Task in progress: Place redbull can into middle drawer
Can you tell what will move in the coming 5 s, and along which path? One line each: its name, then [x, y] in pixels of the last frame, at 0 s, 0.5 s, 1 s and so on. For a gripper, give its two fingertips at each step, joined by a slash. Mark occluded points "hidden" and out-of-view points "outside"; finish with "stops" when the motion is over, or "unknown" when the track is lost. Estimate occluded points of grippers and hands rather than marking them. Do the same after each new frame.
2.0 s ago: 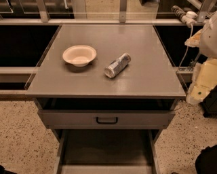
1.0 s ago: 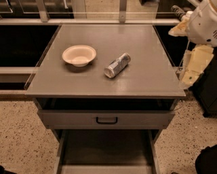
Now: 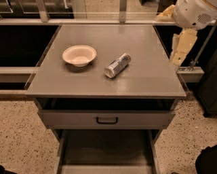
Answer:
silver and blue Red Bull can: [118, 65] [118, 65] [118, 65] [118, 65] [118, 65] [118, 65] [118, 66] [120, 66] [120, 66] [123, 65] [124, 59]
robot gripper with yellow fingers: [155, 19]/[173, 68] [141, 24]/[157, 68] [128, 29]/[142, 68] [115, 36]/[128, 71] [104, 48]/[120, 79] [103, 55]/[118, 83] [102, 63]/[112, 80] [104, 66]/[110, 79] [104, 66]/[109, 77] [106, 64]/[112, 76] [106, 54]/[110, 70]

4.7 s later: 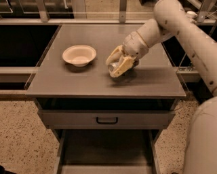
silver and blue Red Bull can: [123, 65] [125, 56] [131, 71] [135, 90] [130, 95] [124, 123] [123, 138] [123, 146] [122, 155] [120, 162] [118, 162]
robot gripper with yellow fingers: [106, 63]/[113, 76] [105, 50]/[108, 67] [111, 61]/[110, 79] [116, 77]/[112, 96] [114, 82]/[109, 100] [113, 109]/[107, 125] [113, 123]/[107, 137] [114, 131]/[107, 143] [114, 140]/[107, 151] [113, 148]/[106, 157] [111, 151]/[104, 159]

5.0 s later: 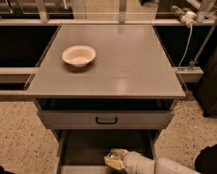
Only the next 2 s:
silver and blue Red Bull can: [118, 162] [118, 162] [119, 162] [116, 162] [108, 160]
robot gripper with yellow fingers: [111, 151]/[104, 159] [112, 151]/[105, 159] [113, 151]/[106, 158] [116, 150]/[106, 162] [124, 146]/[105, 171]

